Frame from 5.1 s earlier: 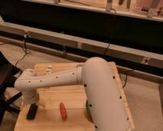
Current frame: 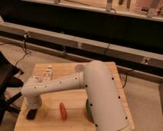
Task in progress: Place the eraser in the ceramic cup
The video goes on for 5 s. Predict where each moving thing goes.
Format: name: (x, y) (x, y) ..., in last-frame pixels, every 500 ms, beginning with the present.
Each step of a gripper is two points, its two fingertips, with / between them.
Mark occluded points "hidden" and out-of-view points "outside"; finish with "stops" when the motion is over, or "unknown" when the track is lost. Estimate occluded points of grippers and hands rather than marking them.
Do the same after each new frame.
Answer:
black eraser: (32, 111) (32, 111) (32, 111) (33, 111) (34, 110) (35, 107) (35, 105) (36, 102) (37, 100) (37, 97) (38, 95)
robot's right gripper: (44, 114)/(25, 115) (44, 114)/(25, 116) (45, 114)/(25, 116) (44, 114)/(25, 116) (39, 115)/(30, 116) (35, 115)/(34, 115) (32, 110)/(31, 110) (36, 110)/(30, 110) (37, 106)/(32, 106) (38, 104)/(33, 104) (39, 98)/(34, 98)

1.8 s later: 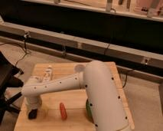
black eraser: (34, 111) (34, 108) (35, 106) (36, 103) (36, 101) (37, 98) (38, 96) (39, 93) (41, 91) (44, 88) (47, 86)
robot's right gripper: (42, 115)/(28, 116) (36, 115)/(34, 115) (33, 112)/(32, 112) (34, 109)/(30, 109) (37, 108)/(32, 109) (36, 105)/(31, 105) (38, 101)/(33, 101) (41, 97)/(36, 97) (42, 92)/(37, 92) (44, 90)/(39, 89) (47, 87)/(42, 86)

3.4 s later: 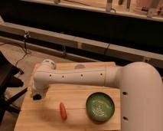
black eraser: (38, 94) (41, 91) (44, 89) (46, 86) (49, 84) (51, 82) (54, 79) (57, 77) (59, 74) (62, 72) (65, 69)
robot's right gripper: (39, 98)/(34, 97) (41, 93)/(36, 93) (44, 91)/(39, 90) (47, 88)/(42, 87) (48, 85)/(43, 84) (49, 84)/(44, 83) (54, 82)/(49, 80) (56, 79)/(51, 78) (58, 77)/(54, 76) (61, 76)/(57, 74) (66, 73)/(62, 71)

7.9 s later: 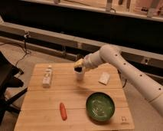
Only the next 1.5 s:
robot's right gripper: (82, 72)/(75, 68) (79, 70)/(78, 70) (82, 72)/(81, 71) (81, 72)/(79, 71)

